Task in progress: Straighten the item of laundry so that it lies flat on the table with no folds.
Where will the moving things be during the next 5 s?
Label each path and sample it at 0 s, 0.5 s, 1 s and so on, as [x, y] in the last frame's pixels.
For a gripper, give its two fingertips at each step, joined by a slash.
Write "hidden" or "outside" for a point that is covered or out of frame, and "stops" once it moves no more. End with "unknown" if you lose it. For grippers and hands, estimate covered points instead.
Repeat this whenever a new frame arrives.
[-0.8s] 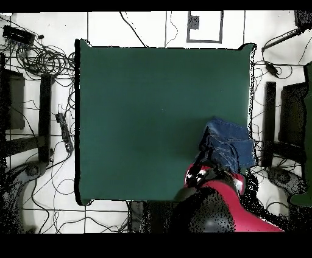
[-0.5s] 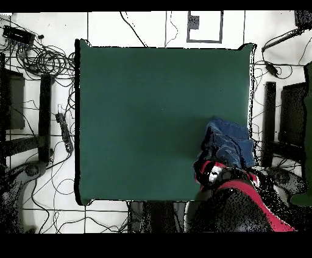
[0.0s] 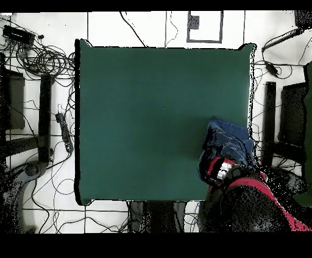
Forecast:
blue jeans: [228, 148] [226, 145] [223, 143] [218, 141] [211, 141] [204, 142] [195, 144] [189, 147] stops
gripper: [234, 160]/[234, 160] [228, 149]/[228, 149] [217, 141]/[217, 141] [194, 138]/[194, 138] [174, 139]/[174, 139] [153, 141]/[153, 141] [135, 151]/[135, 151] [118, 155]/[129, 153] [113, 148]/[125, 147] [132, 144]/[145, 144] [170, 140]/[183, 143]

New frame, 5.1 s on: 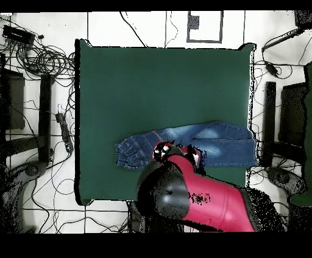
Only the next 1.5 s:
gripper: [173, 141]/[186, 144] [192, 142]/[204, 146] [187, 141]/[198, 144] [174, 143]/[185, 145]

